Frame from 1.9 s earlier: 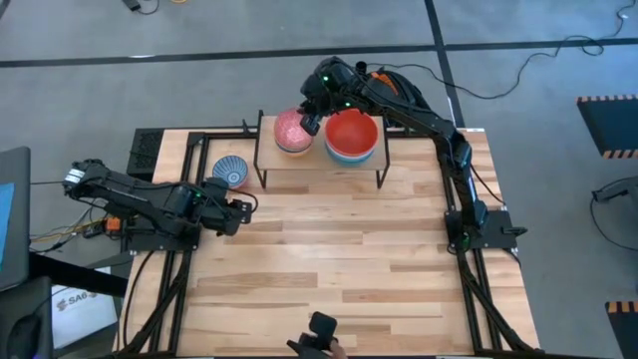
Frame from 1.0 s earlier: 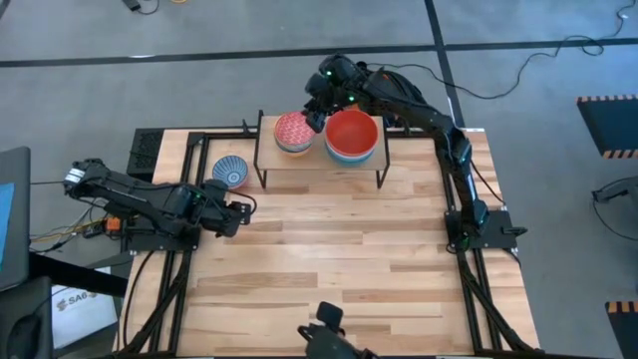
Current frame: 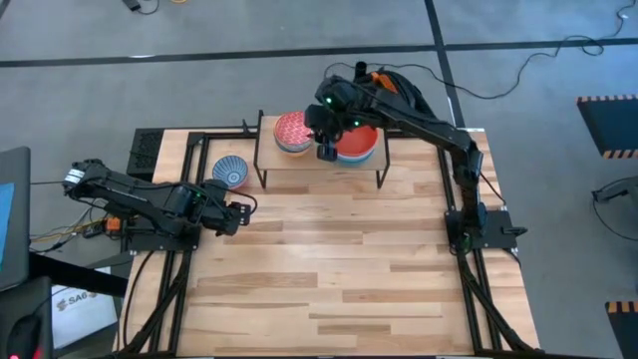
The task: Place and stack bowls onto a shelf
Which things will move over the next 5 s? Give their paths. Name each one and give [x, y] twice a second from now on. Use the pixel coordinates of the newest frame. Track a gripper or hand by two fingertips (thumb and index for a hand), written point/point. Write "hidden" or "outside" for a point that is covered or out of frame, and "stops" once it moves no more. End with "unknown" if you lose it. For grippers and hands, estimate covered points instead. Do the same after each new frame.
robot's left gripper: [229, 208]/[241, 210] [240, 203]/[251, 208] [240, 202]/[251, 208] [239, 202]/[250, 208] [240, 201]/[250, 207] [240, 201]/[250, 207] [258, 169]/[269, 176] [276, 132]/[283, 134] [271, 129]/[278, 131] [270, 121]/[276, 122] [267, 120]/[274, 122]
robot's right gripper: [307, 137]/[308, 128] [303, 146]/[303, 140] [310, 145]/[310, 145] [304, 134]/[304, 134] [301, 141]/[301, 141] [300, 136]/[300, 136] [302, 112]/[302, 112] [311, 105]/[312, 105] [312, 102]/[312, 102] [305, 113]/[305, 113] [308, 114]/[308, 114]

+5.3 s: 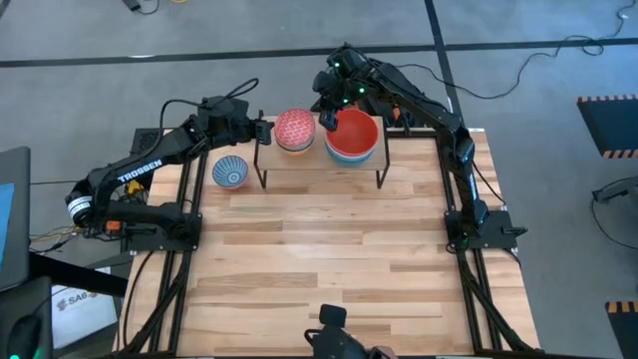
blue striped bowl: [230, 173] [230, 173] [230, 173] [230, 173] [230, 173] [230, 173] [231, 176] [232, 181] [245, 218] [261, 260] [269, 276]
robot's left gripper: [267, 121]/[273, 122] [267, 122]/[273, 124] [260, 135]/[267, 137] [222, 157]/[231, 159] [206, 168]/[215, 168] [212, 179]/[220, 177] [216, 179]/[217, 179] [215, 179]/[215, 179] [232, 211]/[232, 211] [253, 246]/[253, 246] [263, 262]/[263, 262]
robot's right gripper: [311, 110]/[311, 109] [306, 119]/[307, 119] [306, 114]/[306, 114] [316, 106]/[317, 103] [316, 113]/[317, 110] [318, 110]/[319, 107] [316, 113]/[317, 110] [307, 133]/[309, 126] [312, 167]/[317, 158] [325, 228]/[330, 219] [310, 280]/[309, 269]

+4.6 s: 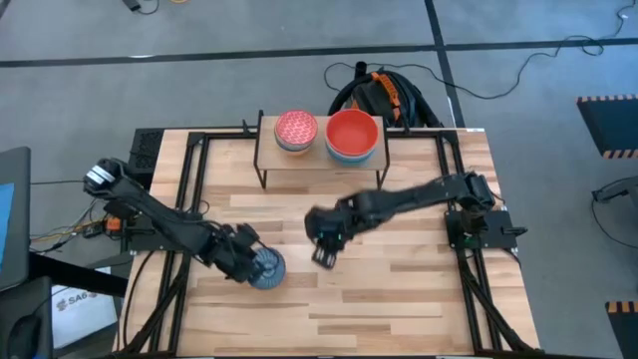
blue striped bowl: [264, 268] [270, 278] [285, 273] [288, 271] [291, 270] [294, 260] [286, 218] [294, 130] [300, 110] [296, 119] [294, 123]
robot's left gripper: [257, 253]/[257, 253] [267, 262]/[268, 262] [286, 254]/[286, 254] [287, 255]/[287, 255] [295, 251]/[295, 251] [297, 247]/[298, 249] [282, 183]/[284, 189] [248, 156]/[254, 162] [262, 164]/[269, 169] stops
robot's right gripper: [320, 244]/[325, 235] [311, 280]/[308, 270] [307, 283]/[304, 274] [309, 281]/[303, 274] [311, 284]/[306, 279] [312, 283]/[310, 282] [303, 248]/[302, 247] [298, 148]/[298, 146] [299, 134]/[299, 133] [296, 143]/[295, 141] [297, 146]/[296, 142]

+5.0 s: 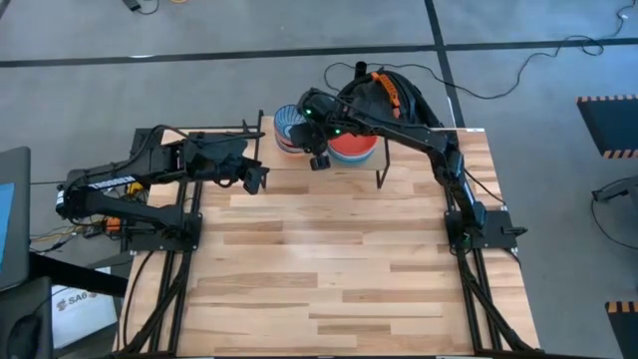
robot's left gripper: [263, 163]/[269, 168] [262, 162]/[269, 168] [266, 141]/[273, 148] [278, 132]/[286, 139] [274, 131]/[281, 137] [267, 132]/[275, 138] [250, 149]/[258, 155] [248, 169]/[254, 176] [245, 175]/[251, 182] [250, 177]/[255, 184] [261, 216]/[261, 216]
robot's right gripper: [297, 146]/[296, 142] [297, 138]/[296, 130] [300, 142]/[298, 129] [305, 145]/[303, 132] [307, 147]/[305, 134] [312, 150]/[311, 137] [310, 158]/[311, 149] [299, 180]/[301, 175] [284, 161]/[285, 159] [289, 179]/[289, 177] [317, 213]/[317, 213]

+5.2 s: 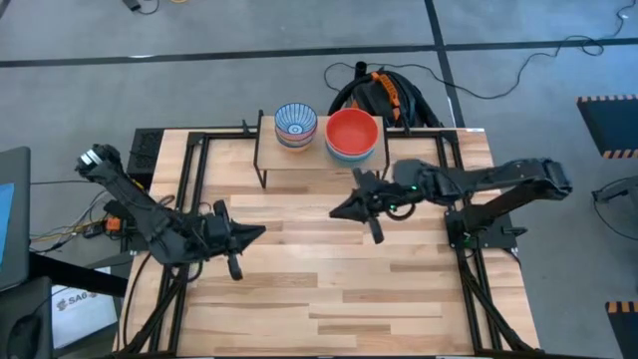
robot's left gripper: [265, 227]/[265, 227] [310, 229]/[310, 229] [294, 199]/[294, 199] [324, 211]/[324, 211] [279, 196]/[279, 196] [248, 199]/[248, 199] [247, 205]/[247, 205] [249, 204]/[249, 204] [249, 204]/[249, 204] [250, 210]/[250, 210] [251, 212]/[251, 212]
robot's right gripper: [329, 214]/[329, 214] [362, 200]/[361, 199] [401, 194]/[401, 194] [401, 196]/[401, 196] [423, 197]/[423, 197] [419, 202]/[419, 202] [412, 207]/[412, 207] [410, 209]/[410, 209] [404, 211]/[404, 211] [402, 214]/[401, 214] [400, 216]/[400, 216]

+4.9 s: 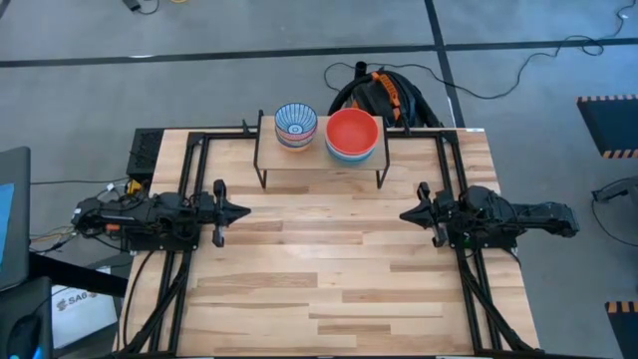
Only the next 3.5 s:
hand on the left: outside outside outside [1, 357]/[12, 339] [1, 352]/[12, 324] stops

